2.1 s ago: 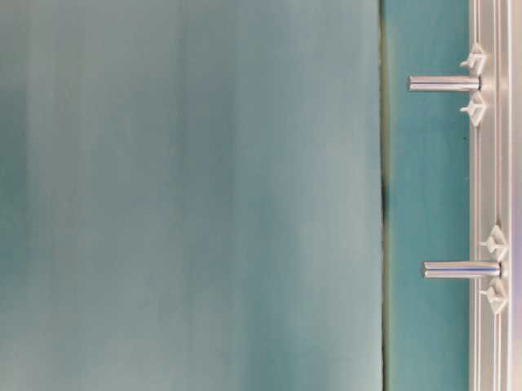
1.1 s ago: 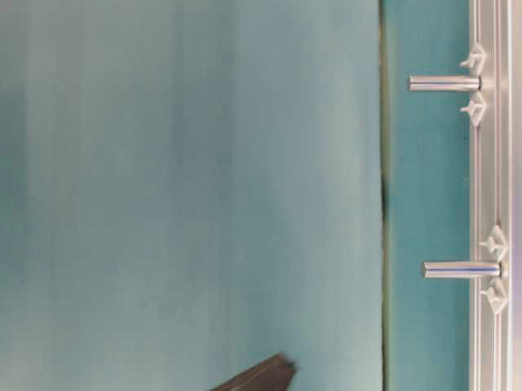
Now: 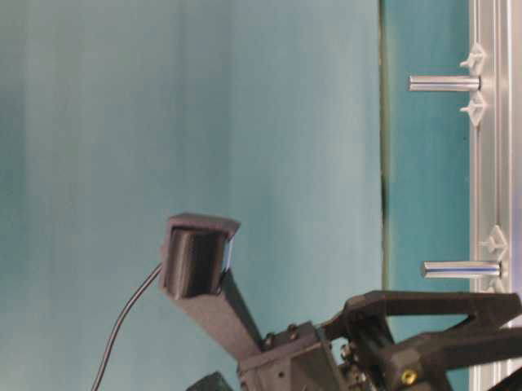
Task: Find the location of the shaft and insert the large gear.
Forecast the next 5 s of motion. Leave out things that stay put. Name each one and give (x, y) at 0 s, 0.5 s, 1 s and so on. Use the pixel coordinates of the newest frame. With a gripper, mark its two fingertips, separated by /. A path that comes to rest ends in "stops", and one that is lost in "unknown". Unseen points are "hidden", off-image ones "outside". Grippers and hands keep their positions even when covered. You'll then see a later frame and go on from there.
large blue gear: hidden hidden hidden hidden hidden hidden (436, 208) (345, 145) (382, 105) (410, 74) (409, 75)
robot's left gripper: (487, 275)/outside outside outside outside outside (520, 242)/outside (344, 176)/(372, 177) (274, 128)/(294, 115) (322, 84)/(353, 66) (349, 74)/(384, 56) (348, 78)/(382, 61)

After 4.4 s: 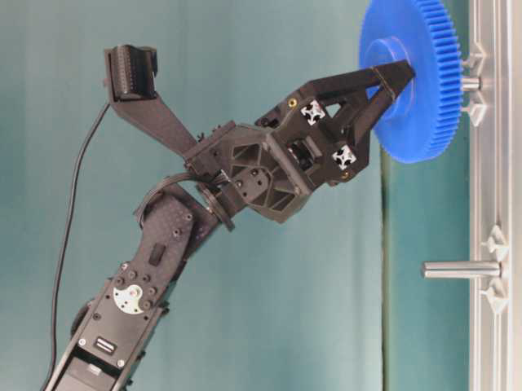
large blue gear: (410, 74) (410, 75) (409, 76) (409, 77) (409, 80) (409, 85) (409, 91) (407, 82) (409, 79) (436, 81) (460, 81)
robot's left gripper: (348, 73)/(383, 55) (346, 80)/(380, 63) (356, 82)/(390, 67) (371, 114)/(406, 104) (378, 128)/(414, 121) (359, 109)/(392, 99) (354, 94)/(387, 83) (346, 84)/(378, 73) (344, 74)/(376, 62) (344, 80)/(379, 68) (333, 75)/(371, 60)

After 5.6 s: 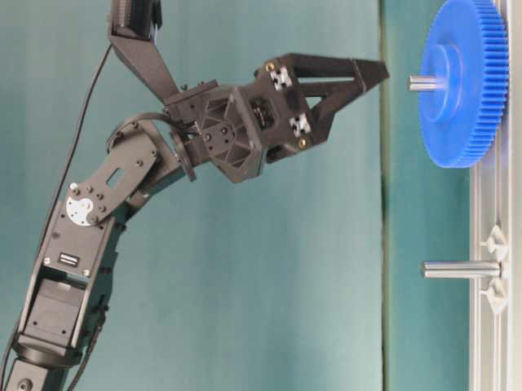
robot's left gripper: (336, 76)/(370, 53) (319, 99)/(344, 69) (295, 142)/(307, 112) (257, 202)/(256, 184) (252, 261)/(250, 262) (254, 291)/(257, 304) (237, 280)/(242, 295) stops

